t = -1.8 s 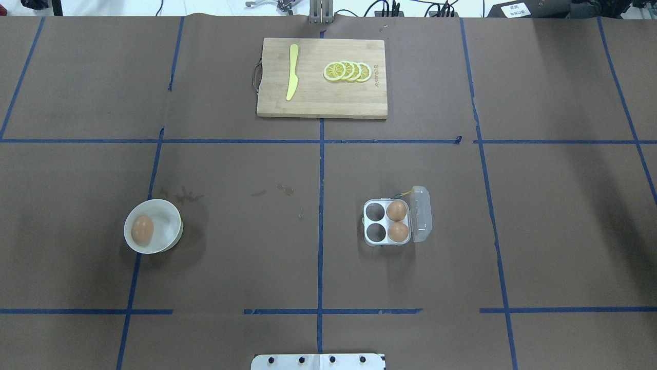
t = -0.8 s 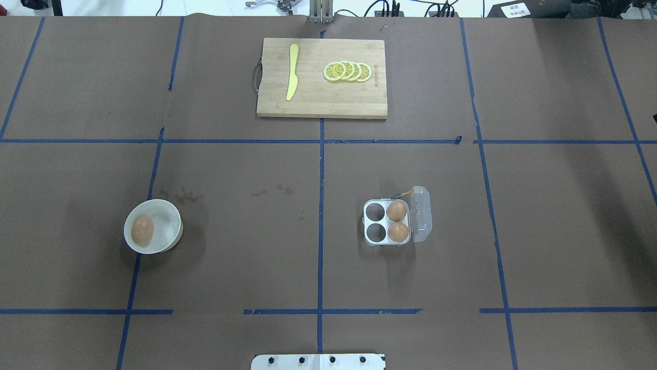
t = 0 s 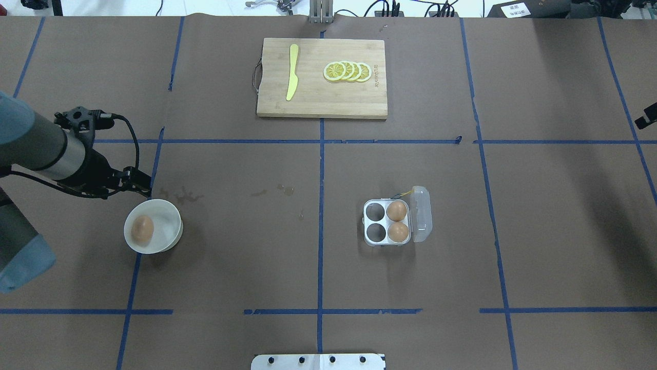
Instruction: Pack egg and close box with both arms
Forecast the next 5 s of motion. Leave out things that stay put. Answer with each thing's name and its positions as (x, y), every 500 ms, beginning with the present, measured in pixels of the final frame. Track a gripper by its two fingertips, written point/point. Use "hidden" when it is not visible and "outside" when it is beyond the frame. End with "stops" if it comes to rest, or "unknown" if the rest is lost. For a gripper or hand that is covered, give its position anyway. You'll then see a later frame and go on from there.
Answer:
brown egg: (143, 229) (143, 229) (143, 229) (143, 229) (143, 229) (143, 229) (145, 230) (147, 232) (160, 216) (221, 205) (313, 205)
robot's left gripper: (108, 194)/(147, 193) (130, 215)/(171, 214) (134, 218)/(170, 218) (134, 221)/(167, 222) (134, 223)/(166, 224) (132, 225)/(164, 225) (133, 226)/(162, 227) (138, 228)/(158, 228) (142, 212)/(164, 212) (211, 190)/(233, 190) (305, 198)/(325, 199)
robot's right gripper: (640, 124)/outside (634, 130)/outside (632, 132)/outside (630, 135)/outside (628, 136)/outside (626, 138)/outside (625, 140)/(656, 132) (624, 140)/(656, 133) (621, 139)/(652, 132) (619, 138)/(648, 131) (617, 137)/(647, 131)

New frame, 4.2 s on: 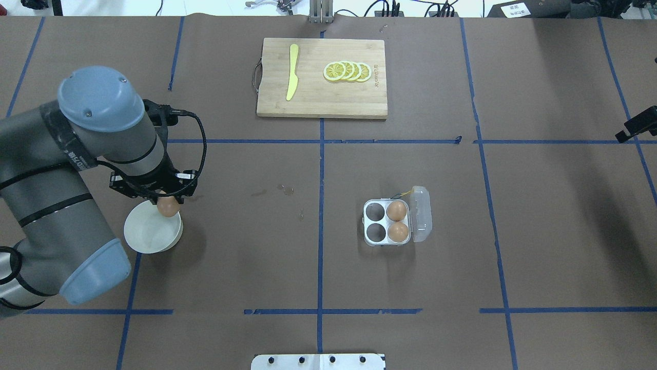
brown egg: (167, 206) (259, 205) (332, 207) (364, 216) (375, 230) stops
robot's left gripper: (160, 199)/(182, 199) (255, 194)/(276, 195) (328, 197)/(348, 199) (356, 208)/(376, 210) (364, 222)/(383, 225) (371, 223)/(390, 226) (373, 221)/(392, 224) (360, 216)/(399, 223) (354, 208)/(393, 215) (287, 174)/(323, 183) (223, 138)/(258, 150)
robot's right gripper: (620, 138)/(651, 132) (618, 138)/(647, 131) (617, 137)/(647, 131) (617, 137)/(646, 131) (617, 137)/(646, 131) (617, 137)/(646, 131) (617, 138)/(646, 131) (617, 138)/(646, 132) (611, 137)/(641, 132) (548, 150)/(579, 150) (465, 193)/(478, 195)

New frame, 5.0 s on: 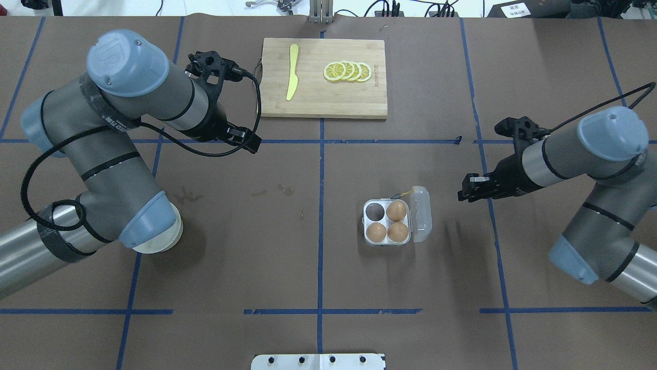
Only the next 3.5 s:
clear plastic egg box: (397, 219) (392, 220) (386, 221) stops
robot's left gripper: (220, 137)/(255, 149) (207, 126)/(241, 139) (176, 105)/(211, 120) (86, 79)/(121, 99) outside outside outside outside
robot's right gripper: (458, 196)/(469, 197) (373, 207)/(373, 207) (362, 185)/(363, 185) (437, 138)/(460, 148) (572, 100)/(606, 109) (655, 94)/outside outside outside

